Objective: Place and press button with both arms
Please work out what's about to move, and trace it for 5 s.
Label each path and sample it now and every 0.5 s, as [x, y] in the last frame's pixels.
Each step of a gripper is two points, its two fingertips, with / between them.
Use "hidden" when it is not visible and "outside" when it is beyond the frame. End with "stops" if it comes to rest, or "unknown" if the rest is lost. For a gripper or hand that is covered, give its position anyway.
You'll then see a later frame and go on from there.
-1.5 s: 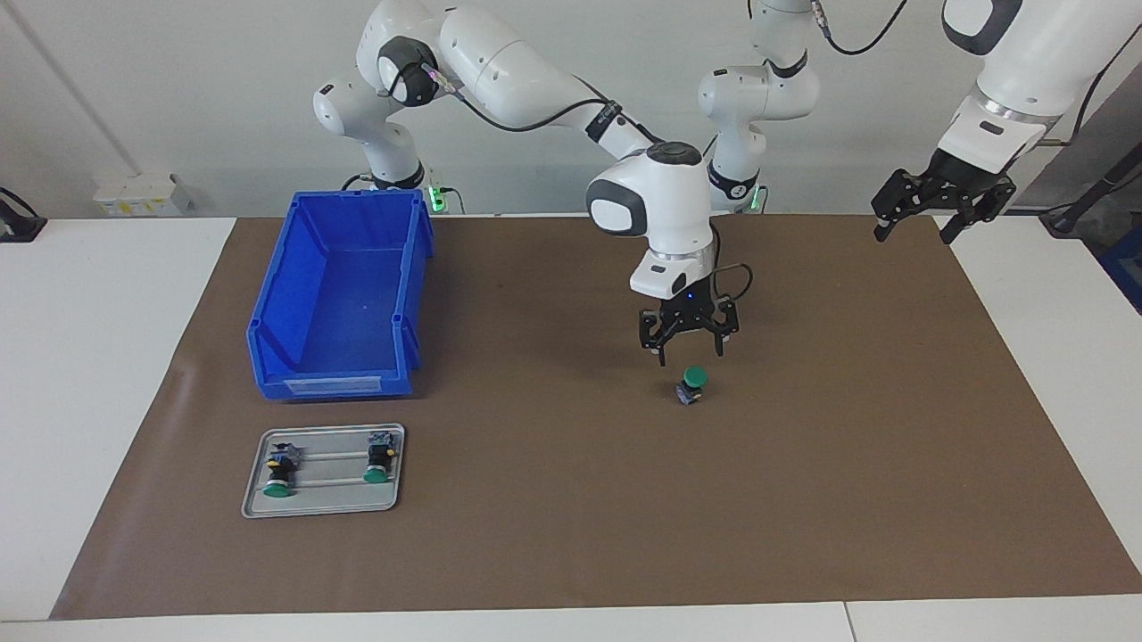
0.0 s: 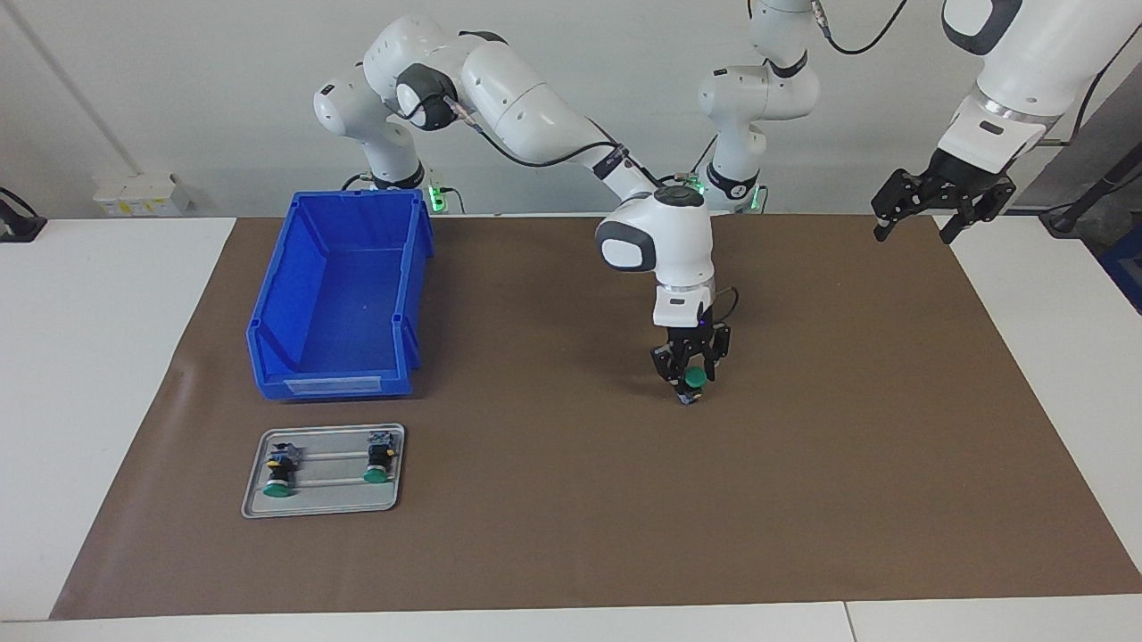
green push button: [691, 385] [693, 384] [690, 389] [621, 388] [509, 380] [369, 353] [339, 337] [325, 325] [344, 327] stops
robot's right gripper: [680, 394]/[711, 381] [682, 395]/[708, 383] [687, 397]/[704, 390] [625, 420]/[647, 417] [496, 391]/[520, 391] [348, 359]/[372, 359] [331, 343]/[352, 343] [320, 333]/[340, 333] [339, 332]/[357, 332] stops

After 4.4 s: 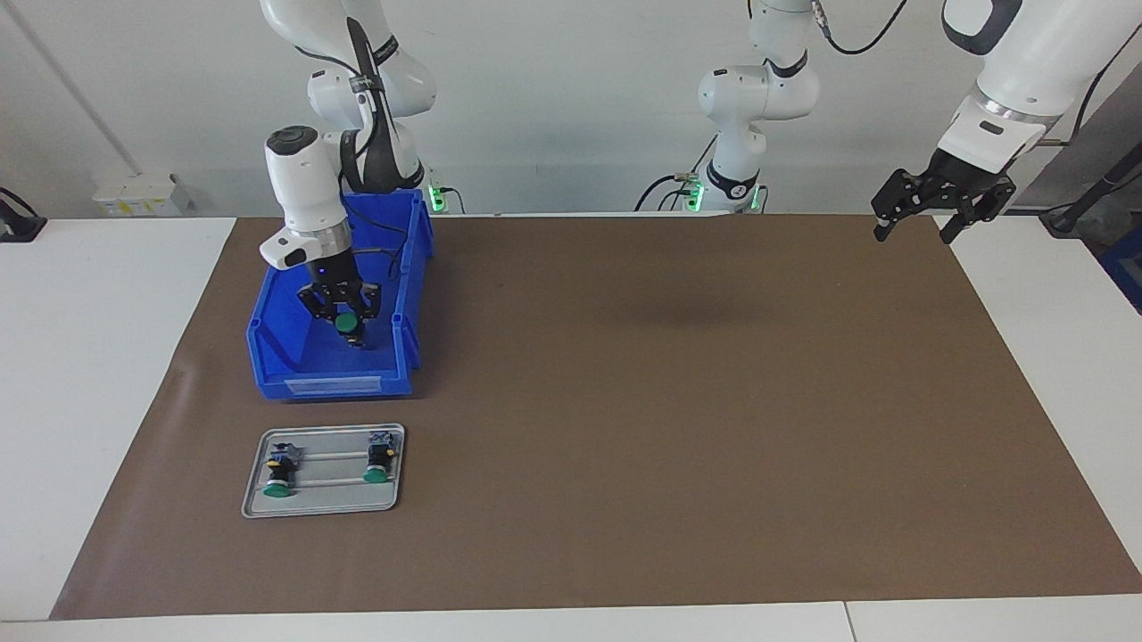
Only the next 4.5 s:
robot's right gripper: [344, 334]/[362, 334] [342, 339]/[360, 339] [317, 333]/[367, 333] [281, 298]/[337, 299] [242, 271]/[305, 276] [218, 265]/[282, 272] [227, 247]/[291, 254] [230, 233]/[293, 240] [233, 227]/[298, 234] [233, 225]/[298, 232]

